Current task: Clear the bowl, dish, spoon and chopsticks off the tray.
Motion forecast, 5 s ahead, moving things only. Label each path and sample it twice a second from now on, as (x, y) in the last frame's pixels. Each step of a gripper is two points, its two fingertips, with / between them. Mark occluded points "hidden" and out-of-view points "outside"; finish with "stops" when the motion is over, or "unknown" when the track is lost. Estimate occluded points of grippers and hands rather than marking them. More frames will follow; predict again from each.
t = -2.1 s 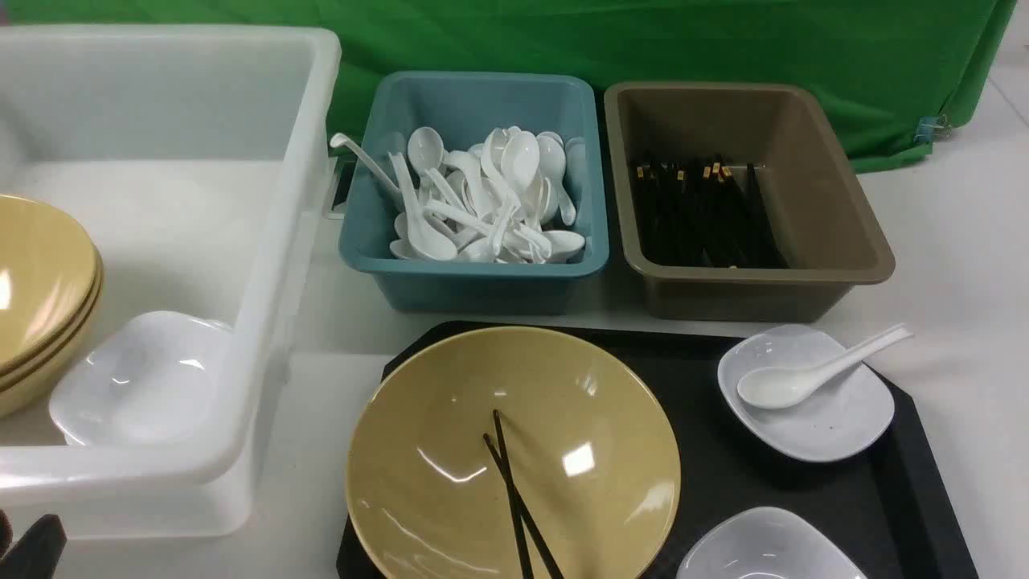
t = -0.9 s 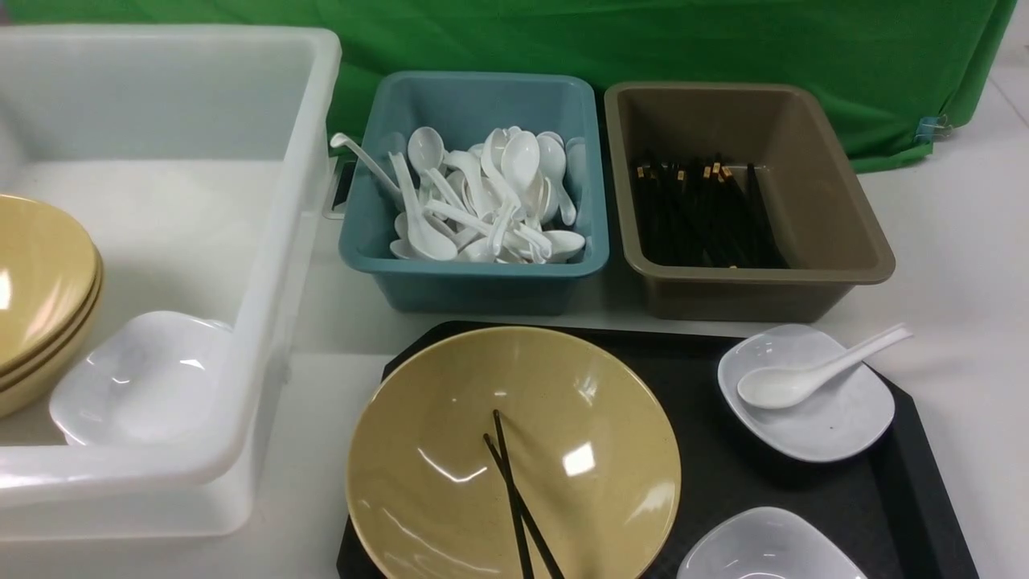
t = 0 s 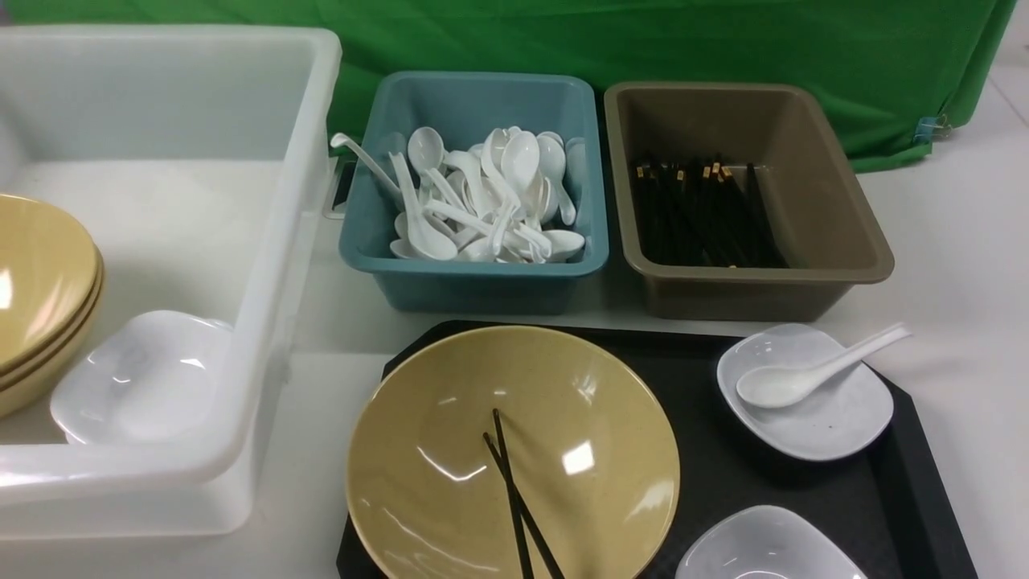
white soup spoon: (810, 373) hidden hidden hidden (810, 373) (820, 379) (957, 430) (891, 267) (683, 128) (602, 103) (585, 110)
robot's left gripper: outside (163, 438)/(163, 438) (186, 451)/(186, 451) (189, 437)/(189, 437) (176, 432)/(176, 432) (171, 410)/(171, 410) (172, 403)/(172, 403) (174, 367)/(174, 367) (294, 201)/(294, 201) (397, 218)/(397, 218) (367, 257)/(367, 257)
robot's right gripper: outside (748, 399)/(750, 396) (671, 368)/(671, 368) (992, 285)/outside (875, 313)/(916, 336) (861, 320)/(886, 337) (860, 321)/(867, 324) (838, 181)/(844, 184) outside outside (467, 44)/(471, 41)

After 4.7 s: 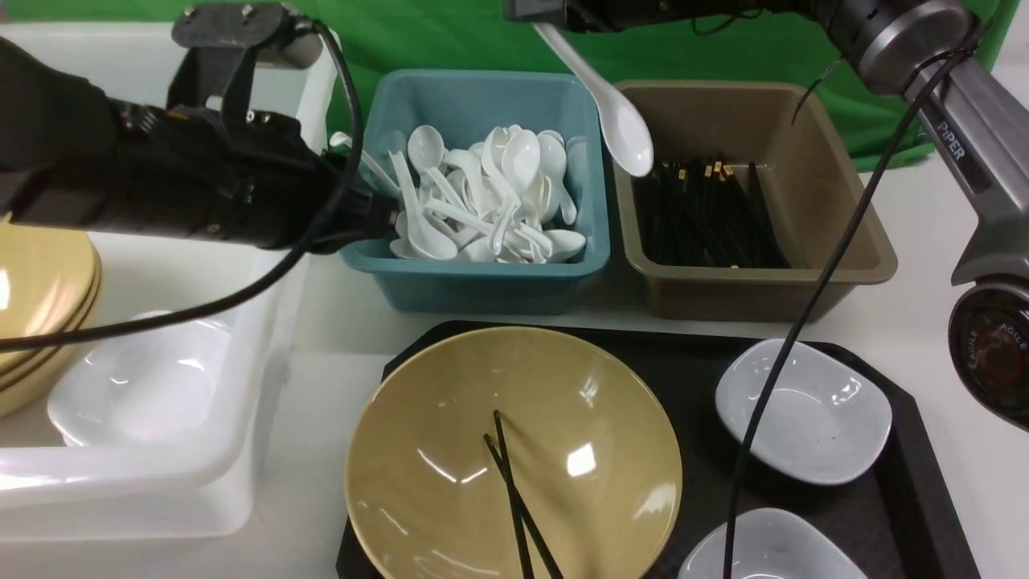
white soup spoon: (605, 106) (576, 113) (512, 121) (492, 175) (482, 224) stops
pair of black chopsticks: (521, 510) (521, 510) (521, 510) (521, 510) (521, 511) (523, 517) (525, 524) (531, 515) (530, 492) (500, 498) (496, 495)
robot's left gripper: (392, 226)/(392, 226) (364, 262)/(364, 262) (333, 278)/(333, 278) (332, 279)/(332, 279) (403, 340)/(403, 340) (502, 457)/(537, 453) (511, 547)/(566, 536) (572, 470)/(575, 470) (565, 409)/(568, 409) (541, 441)/(543, 441) (527, 449)/(542, 451)
robot's right gripper: (494, 3)/(499, 3) (443, 74)/(446, 70) (355, 118)/(357, 112) (362, 86)/(383, 58) outside (875, 128)/(877, 126) (940, 104)/(942, 102) stops

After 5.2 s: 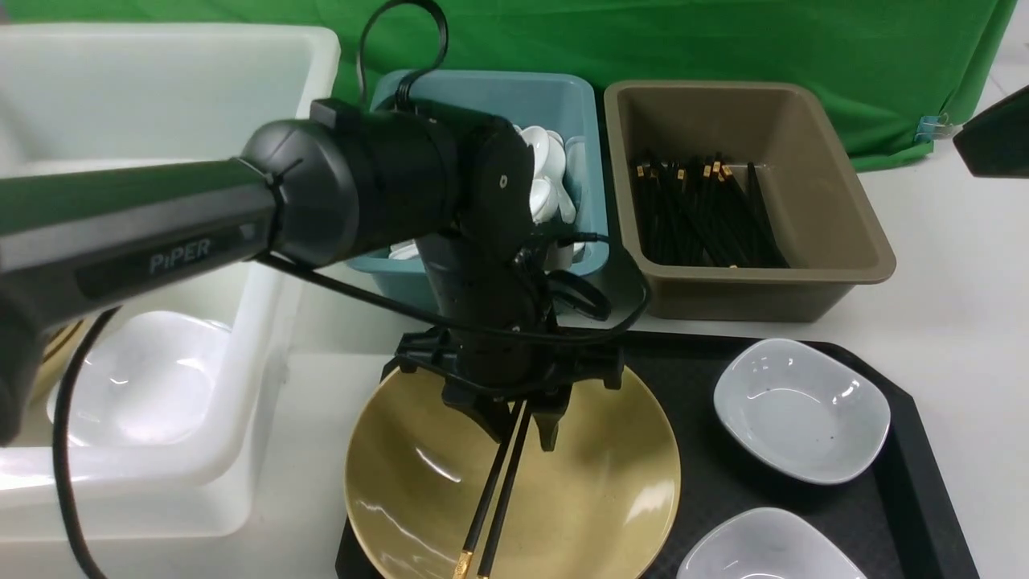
pair of black chopsticks: (497, 489) (492, 494) (543, 466) (695, 244) (732, 116) (722, 152) (713, 189) (707, 211) stops
large tan bowl: (513, 465) (513, 465) (513, 465) (513, 465) (513, 465) (513, 465) (513, 465) (513, 465) (513, 465) (535, 459) (556, 454)
robot's left gripper: (516, 430)/(556, 436) (516, 428)/(536, 432) (574, 385)/(584, 386) (720, 137)/(731, 136) (739, 16)/(748, 15) (715, 13)/(730, 13) (658, 73)/(704, 79) (503, 220)/(503, 220) (402, 371)/(432, 383) (417, 378)/(476, 406) (442, 388)/(450, 390)
robot's right gripper: (941, 100)/(944, 98) (940, 101)/(943, 98) (937, 102)/(941, 99) (978, 53)/(982, 49) (982, 33)/(987, 30) (983, 33)/(986, 30) (983, 33)/(986, 30) (979, 27)/(982, 24) (802, 239)/(804, 236) (793, 271)/(794, 269) (791, 272)/(792, 270)

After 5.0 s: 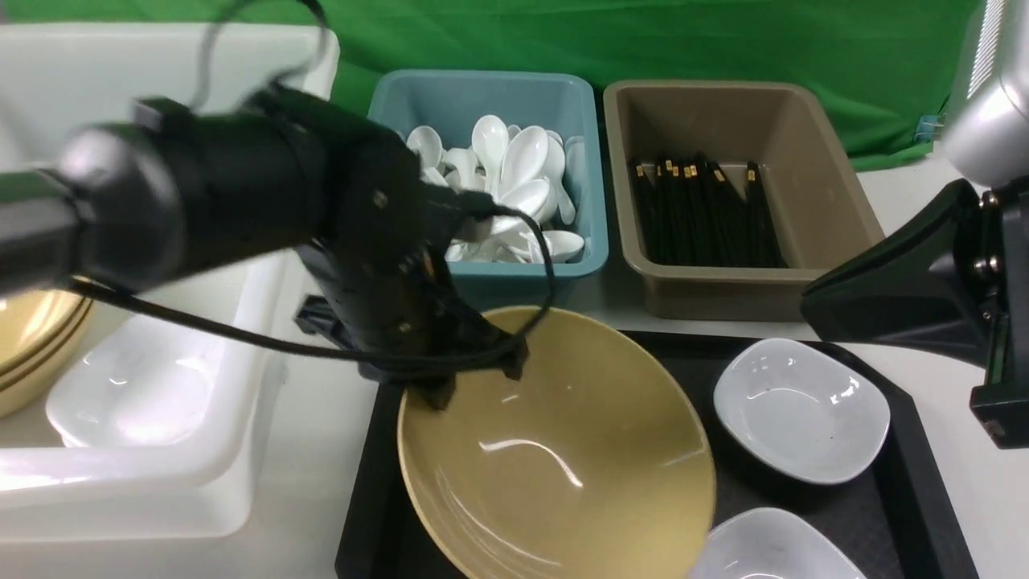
large tan bowl: (556, 454) (371, 228) (124, 130) (17, 190) (19, 256) (16, 270) stops
small white dish: (802, 410) (802, 410) (802, 410) (802, 410) (802, 410) (802, 410) (802, 410) (798, 410) (776, 406) (606, 284) (371, 222)
robot's left gripper: (442, 388)/(450, 390) (310, 211)/(314, 211) outside outside outside outside (581, 302)/(581, 302) (523, 392)/(523, 392) (587, 314)/(587, 314) (262, 160)/(263, 160) outside
robot's right gripper: (791, 272)/(792, 270) (747, 146)/(748, 144) outside (37, 106)/(38, 104) (54, 92)/(55, 89) outside (786, 364)/(806, 343) (688, 435)/(733, 395) (697, 422)/(713, 410) (611, 251)/(615, 249) (55, 220)/(60, 215)

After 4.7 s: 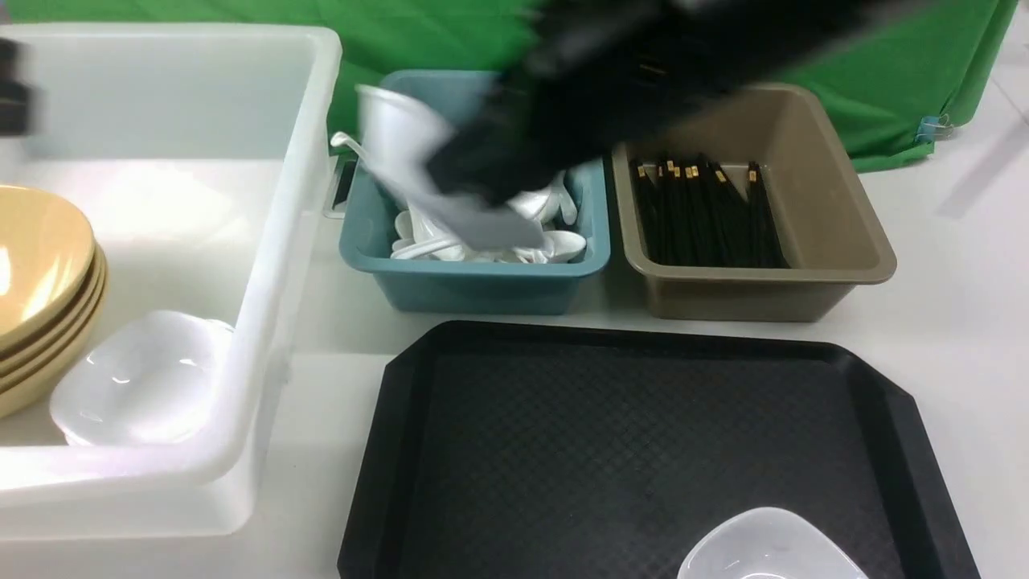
small white dish: (445, 170) (321, 256) (197, 341) (148, 375) stops
small white dish: (770, 566) (770, 566) (770, 566) hidden hidden hidden hidden (299, 218) (127, 312) (145, 372) (145, 375)
robot's left gripper: outside outside outside (208, 288)/(208, 288) (434, 540)/(434, 540) (483, 518)/(483, 518) (410, 388)/(410, 388) outside outside outside (109, 296)/(109, 296)
robot's right gripper: (368, 150)/(372, 146) (57, 293)/(61, 289) (70, 358)/(111, 316) (515, 43)/(522, 38) outside/(700, 564) outside (613, 506)/(617, 502) (116, 152)/(121, 148) (87, 336)/(91, 332) (83, 335)/(134, 294) outside

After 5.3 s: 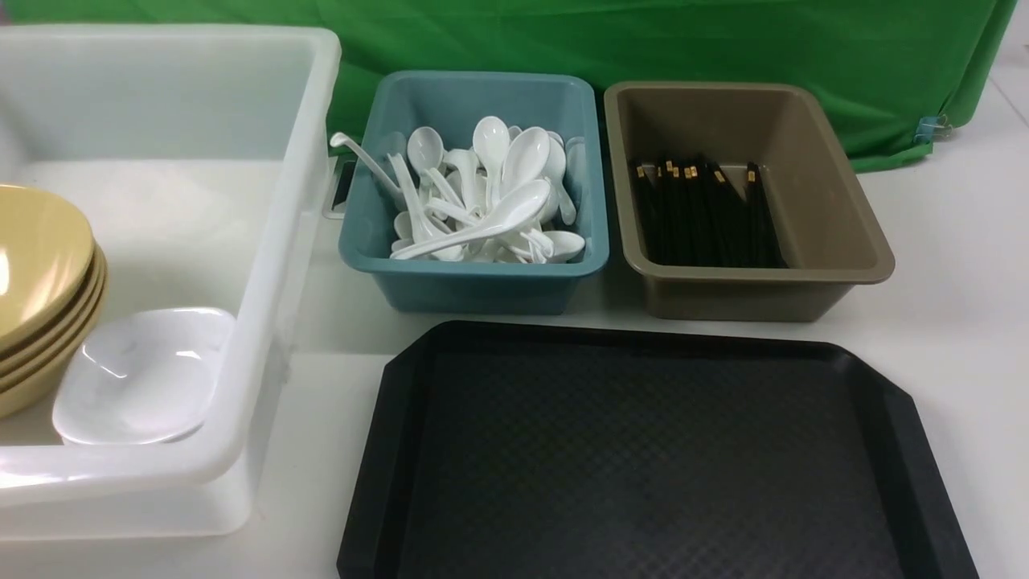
robot's left gripper: outside outside outside outside outside (25, 532)/(26, 532) stops

